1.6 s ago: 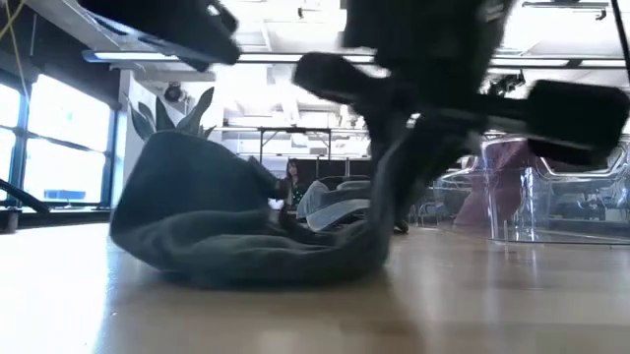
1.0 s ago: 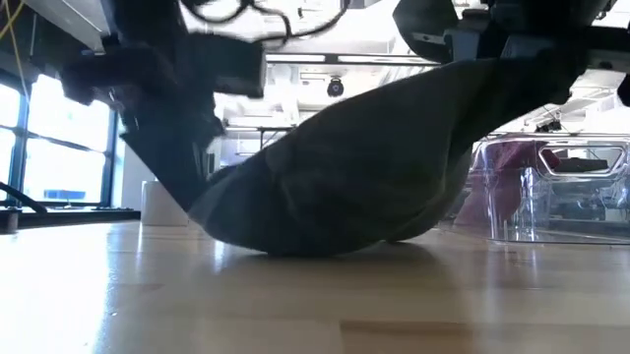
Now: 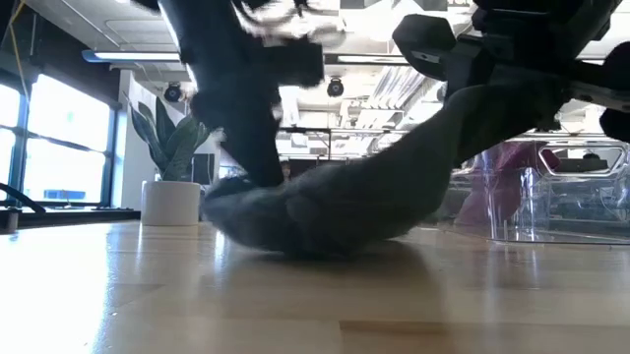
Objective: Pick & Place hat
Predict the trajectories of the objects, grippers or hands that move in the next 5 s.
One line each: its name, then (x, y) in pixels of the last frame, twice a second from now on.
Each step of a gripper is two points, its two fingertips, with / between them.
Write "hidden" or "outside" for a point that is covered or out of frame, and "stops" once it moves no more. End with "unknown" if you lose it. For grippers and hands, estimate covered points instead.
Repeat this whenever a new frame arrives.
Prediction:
dark green baseball cap: (349, 192) (349, 194) (349, 197) (356, 198) (346, 203) (366, 210) (389, 204) (394, 209) (394, 184) (389, 197) (389, 210)
robot's left gripper: (278, 192)/(278, 192) (300, 192)/(300, 192) (315, 143)/(315, 143) (301, 231)/(301, 231) (251, 150)/(251, 150) (218, 193)/(218, 193) (280, 154)/(280, 154) (333, 178)/(333, 178) (322, 232)/(322, 232) (324, 225)/(324, 225) (333, 217)/(333, 217)
robot's right gripper: (444, 167)/(441, 166) (450, 169)/(445, 166) (446, 168)/(442, 166) (450, 165)/(448, 164) (437, 142)/(422, 126) (456, 108)/(399, 107) (423, 231)/(395, 207) (435, 231)/(428, 228) (443, 173)/(435, 173) (495, 176)/(420, 147) (451, 249)/(408, 205)

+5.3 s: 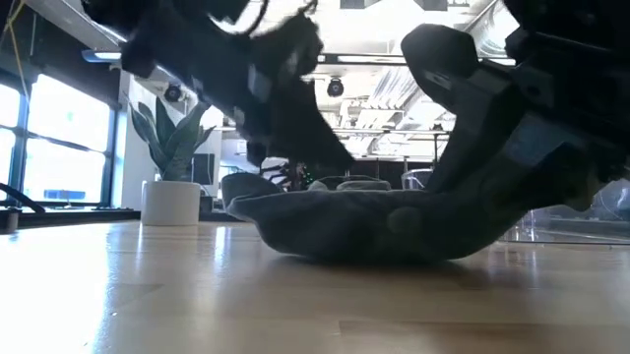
dark green baseball cap: (394, 208) (394, 207) (358, 203) (345, 211) (347, 217) (351, 217) (363, 176) (379, 83) (483, 59) (491, 125) (479, 155)
robot's left gripper: (348, 166)/(348, 166) (355, 222)/(355, 222) (321, 249)/(321, 249) (319, 247)/(319, 247) (329, 244)/(329, 244) (332, 221)/(332, 221) (236, 166)/(236, 166) (188, 143)/(188, 143) (206, 157)/(206, 157) (214, 169)/(214, 169) (213, 170)/(213, 170)
robot's right gripper: (417, 228)/(414, 225) (420, 230)/(415, 225) (433, 208)/(429, 204) (414, 225)/(383, 187) (410, 242)/(403, 233) (483, 269)/(452, 270) (442, 166)/(427, 165) outside (521, 2)/(519, 5) (504, 75)/(501, 75) (486, 118)/(482, 113)

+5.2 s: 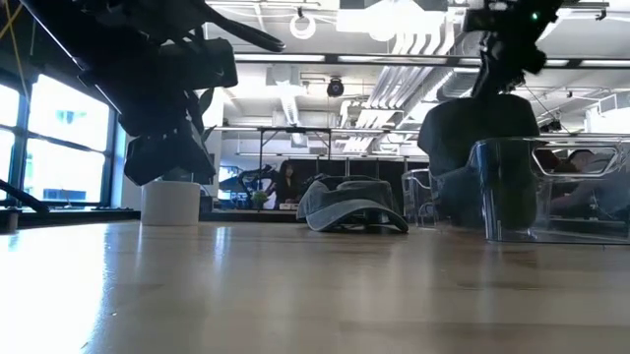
maroon baseball cap: hidden hidden hidden hidden hidden hidden (123, 221) (224, 218) (247, 216) (266, 209) (302, 210)
robot's left gripper: (213, 170)/(213, 170) (212, 172)/(212, 172) (214, 172)/(214, 172) (217, 172)/(217, 172) (189, 185)/(187, 186) outside (213, 147)/(209, 150) (167, 169)/(159, 176) (50, 181)/outside (137, 158)/(94, 188) (209, 157)/(188, 192)
robot's right gripper: (475, 101)/(473, 95) (475, 72)/(473, 79) (441, 89)/(443, 89) (422, 9)/(422, 9) outside outside outside (461, 0)/(461, 1) (453, 14)/(453, 14) stops

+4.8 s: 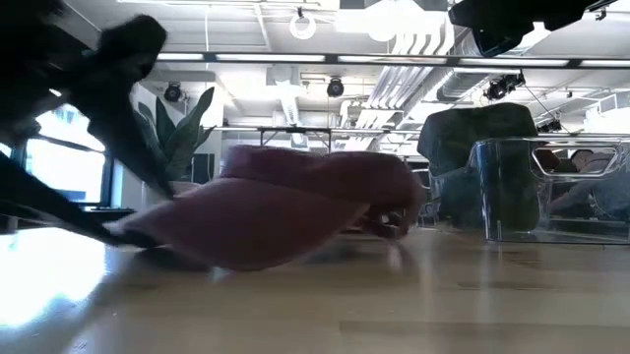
maroon baseball cap: (278, 205) (326, 215) (326, 215) (321, 210) (297, 186) (272, 162) (264, 161) (297, 114) (345, 47) (349, 33) (345, 68)
robot's left gripper: (174, 198)/(132, 241) (242, 157)/(240, 162) (234, 140)/(213, 167) (260, 188)/(235, 237) (293, 140)/(292, 142) outside (217, 130)/(217, 130) (253, 52)/(253, 52) outside outside (260, 19)/(260, 19)
robot's right gripper: (453, 15)/(453, 15) (454, 17)/(453, 17) (456, 24)/(455, 24) (456, 23)/(455, 24) (457, 27)/(456, 27) (460, 24)/(459, 25) (450, 14)/(449, 14) (368, 41)/(368, 41) (362, 51)/(362, 51) (382, 27)/(382, 27) (374, 5)/(372, 5)

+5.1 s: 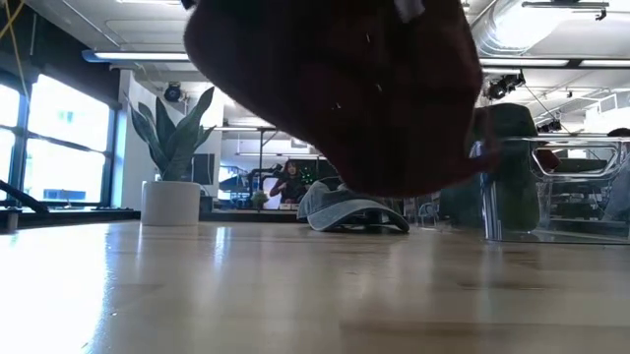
maroon baseball cap: (345, 77) (305, 93) (284, 120) (291, 160) (286, 189) (276, 200) (276, 200) (279, 201) (272, 186) (266, 175) (266, 175)
robot's left gripper: (252, 18)/(252, 18) (210, 44)/(211, 44) outside (245, 91)/(244, 90) (242, 114)/(246, 110) (237, 93)/(229, 91) (276, 152)/(270, 153) (306, 191)/(302, 194) (252, 92)/(243, 86) (215, 114)/(192, 107) (118, 189)/(103, 195)
robot's right gripper: outside outside outside outside outside outside outside outside outside outside outside/(332, 8)

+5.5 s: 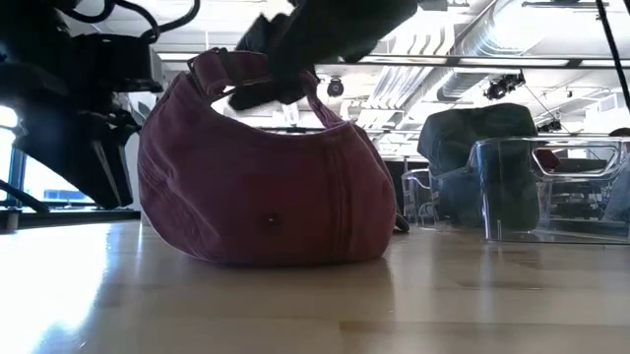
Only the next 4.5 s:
maroon baseball cap: (266, 175) (265, 179) (296, 203) (308, 208) (313, 191) (313, 190) (313, 193) (313, 198) (315, 203) (316, 206)
robot's left gripper: (130, 199)/(119, 202) (135, 199)/(124, 202) (123, 200)/(111, 202) (129, 195)/(117, 197) (132, 193)/(120, 194) (133, 192)/(120, 193) (134, 191)/(122, 192) (135, 191)/(122, 192) (183, 182)/(183, 183) (258, 146)/(260, 141)
robot's right gripper: (278, 70)/(243, 104) (274, 92)/(270, 96) (291, 204)/(291, 204) (293, 215)/(297, 214) (312, 149)/(322, 148) (317, 159)/(326, 161) (317, 127)/(330, 132) (336, 102)/(339, 110) (346, 136)/(344, 139) (337, 198)/(337, 198)

